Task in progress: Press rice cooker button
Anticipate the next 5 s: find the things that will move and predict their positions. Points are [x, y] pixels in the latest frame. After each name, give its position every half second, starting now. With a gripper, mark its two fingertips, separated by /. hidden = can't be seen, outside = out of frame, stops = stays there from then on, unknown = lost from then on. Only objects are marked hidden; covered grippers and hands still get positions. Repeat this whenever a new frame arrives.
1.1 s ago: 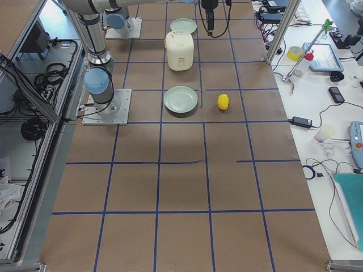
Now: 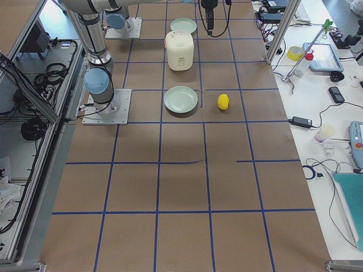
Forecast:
cream rice cooker lid: [179, 39] [179, 39] [179, 39] [179, 39] [179, 39] [179, 39] [179, 38] [179, 33] [178, 28] [178, 24] [178, 20]
black robot gripper: [209, 35]/[211, 35] [208, 35]/[211, 35] [207, 35]/[209, 35] [197, 37]/[199, 37] [186, 39]/[188, 39] [181, 42]/[182, 42] [180, 43]/[182, 43] [184, 41]/[186, 41] [188, 39]/[190, 39] [195, 39]/[197, 39] [203, 40]/[205, 40]

